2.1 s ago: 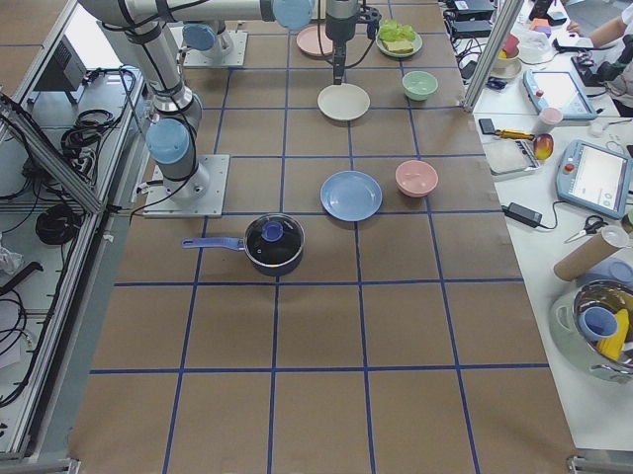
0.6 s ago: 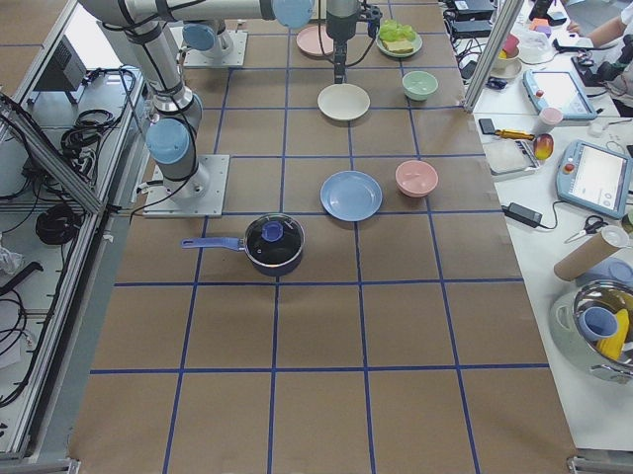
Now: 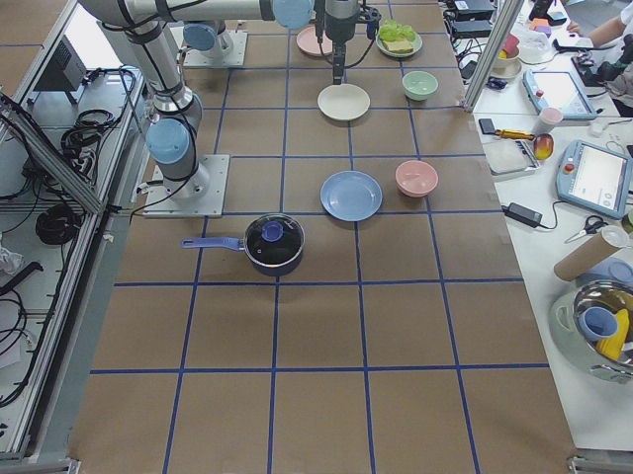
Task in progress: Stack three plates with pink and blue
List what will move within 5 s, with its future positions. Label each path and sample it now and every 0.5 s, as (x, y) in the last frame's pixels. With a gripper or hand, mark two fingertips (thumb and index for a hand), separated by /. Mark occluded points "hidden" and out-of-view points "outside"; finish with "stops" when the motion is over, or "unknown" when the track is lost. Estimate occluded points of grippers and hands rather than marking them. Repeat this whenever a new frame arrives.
pink plate: (319, 40) (319, 40) (319, 40) (319, 40) (319, 40) (322, 39) (324, 39) hidden hidden hidden (351, 77)
right gripper: (337, 84)/(337, 78) (338, 85)/(338, 79) (338, 86)/(338, 80) (338, 87)/(338, 82) (338, 89)/(338, 83) (338, 90)/(338, 83) (340, 97)/(341, 89) (347, 113)/(349, 105) (355, 130)/(357, 120) (364, 167)/(367, 155) (373, 204)/(376, 191)
left gripper: (320, 42)/(335, 30) (316, 48)/(332, 36) (313, 53)/(329, 41) (314, 54)/(326, 45) (315, 55)/(323, 48) (317, 54)/(324, 47) (320, 53)/(325, 46) (323, 52)/(328, 46) (326, 51)/(331, 46) (328, 67)/(333, 62) (330, 86)/(335, 81)

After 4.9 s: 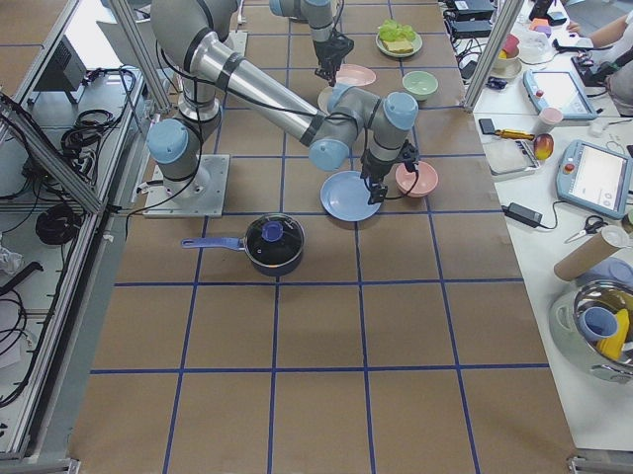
pink plate: (351, 76) (348, 86) (344, 96) stops
blue plate: (351, 196) (351, 196) (351, 196) (351, 196) (351, 196) (348, 186) (346, 164) (345, 138) (344, 111) (343, 99) (342, 98)
right gripper: (373, 203)/(376, 191) (369, 212)/(374, 198) (366, 220)/(371, 205) (364, 223)/(368, 211) (362, 225)/(365, 217) (361, 215)/(363, 208) (359, 190)/(361, 185) (356, 160)/(358, 155) (353, 130)/(355, 125) (353, 115)/(355, 109) (356, 114)/(357, 106)
left gripper: (330, 85)/(335, 80) (327, 95)/(333, 89) (324, 104)/(330, 98) (325, 97)/(336, 88) (327, 84)/(345, 71) (339, 61)/(357, 46) outside outside outside outside outside

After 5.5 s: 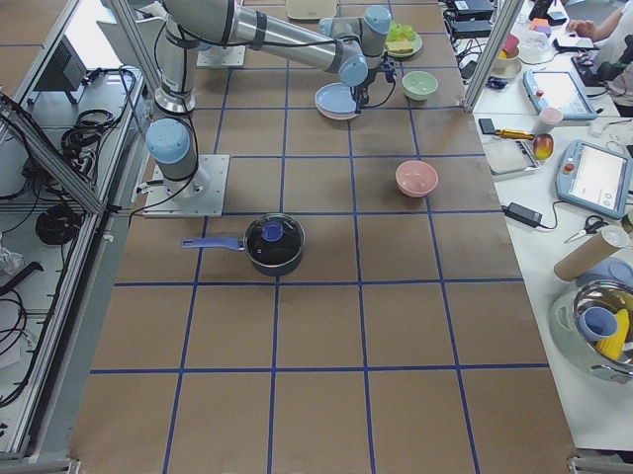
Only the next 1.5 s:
right gripper: (358, 113)/(360, 103) (363, 94)/(364, 85) (349, 86)/(350, 78) (334, 81)/(335, 74)
human hand: (571, 31)/(567, 27) (586, 15)/(583, 9) outside outside

